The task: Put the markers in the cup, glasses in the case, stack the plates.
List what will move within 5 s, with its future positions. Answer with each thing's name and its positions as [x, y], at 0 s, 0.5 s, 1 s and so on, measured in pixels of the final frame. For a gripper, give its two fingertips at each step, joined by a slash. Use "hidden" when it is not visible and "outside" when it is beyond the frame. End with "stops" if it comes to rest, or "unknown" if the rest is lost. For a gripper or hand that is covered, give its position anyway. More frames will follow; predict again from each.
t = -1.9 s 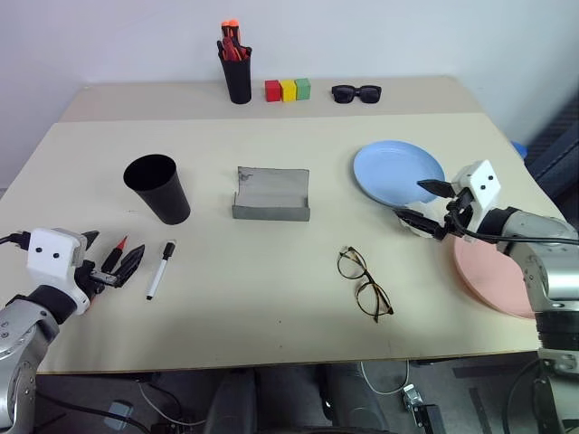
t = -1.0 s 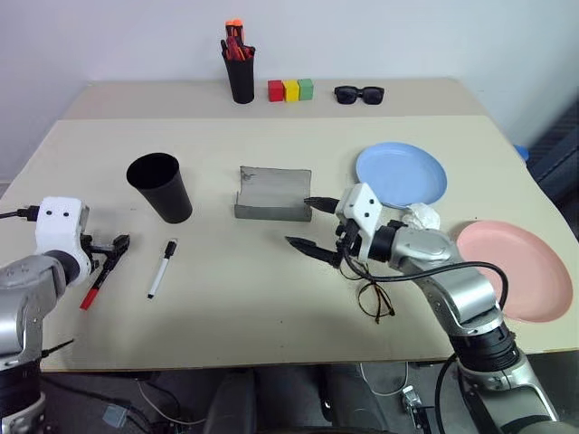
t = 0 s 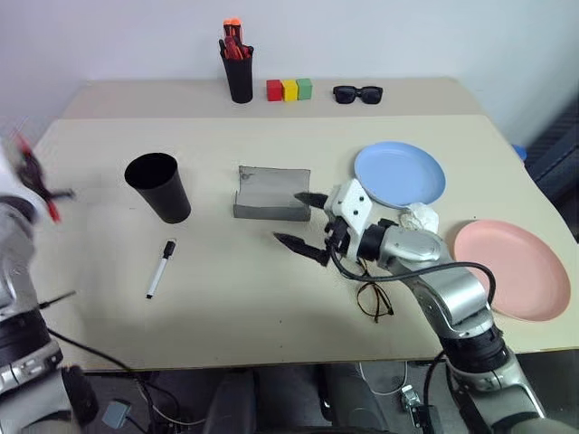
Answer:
red and black marker: [36, 177] [122, 91] [139, 127] [164, 183] [171, 184] [171, 184] [171, 184] [171, 184] [171, 184] hidden [171, 184]
white marker with black cap: [161, 269] [161, 269] [161, 269] [161, 269] [161, 269] [159, 269] [183, 201] [104, 106] hidden hidden [170, 187]
left gripper: [23, 152]/[30, 151] [110, 75]/[121, 74] [130, 109]/[140, 108] [121, 112]/[154, 113] [144, 212]/[187, 228] [159, 250]/[190, 251] [184, 177]/[199, 176] [95, 82]/[110, 81] [115, 115]/[143, 114] [166, 110]/[200, 123] [241, 171]/[265, 196]
right gripper: [272, 233]/[293, 195] [253, 191]/[281, 155] [256, 193]/[283, 160] [253, 197]/[280, 162] [264, 198]/[289, 165] [254, 207]/[280, 172] [264, 233]/[282, 193] [255, 208]/[275, 166] [252, 191]/[277, 154] [263, 199]/[287, 161] [311, 213]/[333, 177]

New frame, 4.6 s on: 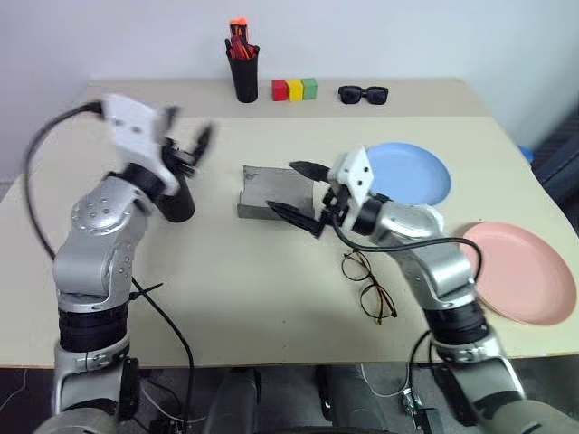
grey glasses case: [272, 194] [272, 194] [275, 225] [275, 239] [275, 240] [275, 240] [271, 241] [273, 241] [270, 244] [269, 265] [266, 280]
tortoiseshell eyeglasses: [365, 284] [365, 284] [365, 284] [365, 284] [368, 280] [374, 269] [278, 227] [272, 241] [270, 244] hidden hidden
left gripper: [177, 108]/[213, 124] [257, 187]/[278, 214] [267, 237]/[275, 250] [275, 243]/[278, 261] [257, 227]/[265, 249] [226, 222]/[239, 241] [192, 238]/[209, 252] [217, 219]/[224, 226] [257, 206]/[262, 212] [270, 234]/[274, 239] [267, 257]/[271, 261]
right gripper: [266, 202]/[289, 164] [322, 216]/[344, 180] [342, 230]/[364, 197] [359, 258]/[380, 230] [363, 276]/[379, 256] [369, 270]/[374, 264] [275, 231]/[279, 224] [278, 240]/[276, 201] [327, 262]/[340, 223] [338, 260]/[356, 221] [362, 215]/[383, 201]

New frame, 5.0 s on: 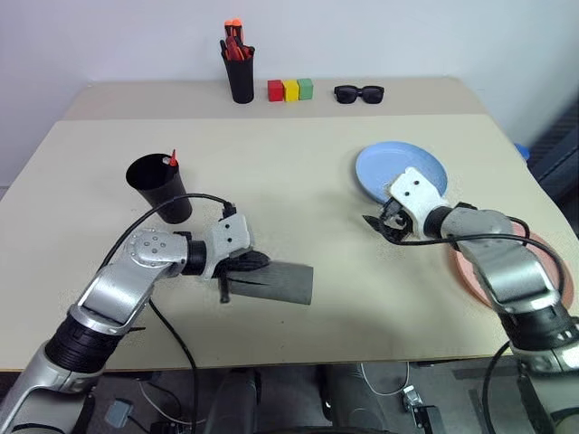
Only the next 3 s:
blue plate: [400, 174] [404, 164] [480, 157] [509, 239] [523, 273] stops
crumpled white paper ball: hidden [420, 220] [420, 220] [420, 220] [424, 222] [467, 234] [519, 249]
left gripper: [267, 257]/[271, 261] [261, 229]/[264, 233] [274, 211]/[277, 215] [287, 216]/[290, 220] [288, 218]/[291, 224] [280, 220]/[283, 224] [274, 220]/[277, 223]
right gripper: [362, 215]/[383, 201] [371, 199]/[378, 189] [436, 189]/[444, 182] [449, 239]/[474, 219] [430, 238]/[461, 214] [453, 240]/[472, 225] [503, 254]/[524, 239]

